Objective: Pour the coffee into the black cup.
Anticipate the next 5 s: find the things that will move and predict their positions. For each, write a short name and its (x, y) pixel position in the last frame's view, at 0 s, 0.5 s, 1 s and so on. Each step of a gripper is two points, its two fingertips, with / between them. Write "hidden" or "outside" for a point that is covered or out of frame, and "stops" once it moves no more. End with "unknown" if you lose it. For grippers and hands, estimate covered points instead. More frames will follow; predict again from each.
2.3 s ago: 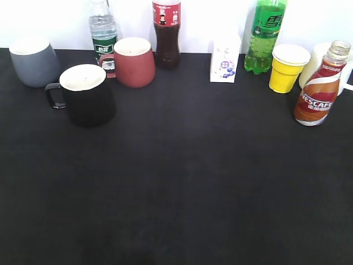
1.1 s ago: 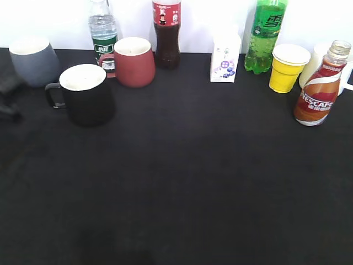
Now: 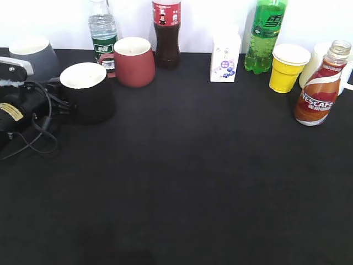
black mug: (87, 93) (104, 96) (129, 96) (131, 95) (131, 95) (132, 97) (146, 106) (207, 113) (247, 118) (253, 120) (259, 122)
Nescafe coffee bottle: (321, 86) (321, 86) (321, 86) (321, 86) (322, 85) (324, 84) (324, 78) (322, 46) (320, 29) (317, 33) (314, 38)
robot's left gripper: (65, 82)/(70, 84) (86, 75)/(88, 76) (115, 71)/(117, 73) (115, 71)/(117, 73) (115, 72)/(117, 73) (115, 72)/(118, 73) (127, 80)/(129, 81) (216, 81)/(218, 84) (233, 79)/(236, 81) (244, 85)/(247, 87) (244, 85)/(246, 87)
robot's right gripper: outside outside outside outside (307, 109)/(341, 108) (297, 94)/(322, 93) (289, 85)/(314, 81) (288, 43)/(315, 17) (290, 38)/(312, 2) (293, 40)/(309, 4) (294, 40)/(309, 4)

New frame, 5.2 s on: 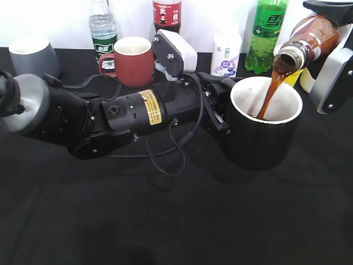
black mug: (261, 123) (261, 123) (252, 115) (243, 107) (202, 99) (125, 94) (85, 91) stops
Nescafe coffee bottle: (313, 40) (312, 41) (313, 36) (314, 32) (317, 31) (320, 36) (319, 47) (315, 66) (310, 84) stops
robot's left gripper: (244, 85)/(246, 87) (244, 85)/(246, 87) (243, 86)/(245, 88) (234, 77)/(237, 79) (135, 51)/(137, 52) (53, 86)/(56, 86) (52, 85)/(67, 86) (44, 72)/(60, 77) (47, 76)/(63, 81) (47, 96)/(62, 101) outside
robot's right gripper: (295, 39)/(309, 4) (298, 37)/(310, 2) (300, 35)/(312, 1) (284, 48)/(300, 11) (282, 56)/(306, 42) (285, 51)/(310, 40) (285, 51)/(310, 40) (292, 80)/(316, 75) (282, 99)/(307, 95) (306, 125)/(339, 121) (345, 91)/outside

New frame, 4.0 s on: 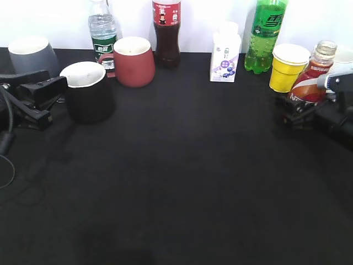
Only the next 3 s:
robot's left gripper: (47, 76)/(63, 81) (46, 102)/(62, 106) outside outside stops
robot's right gripper: (281, 102)/(308, 97) (311, 124)/(344, 121) (351, 91)/outside outside stops

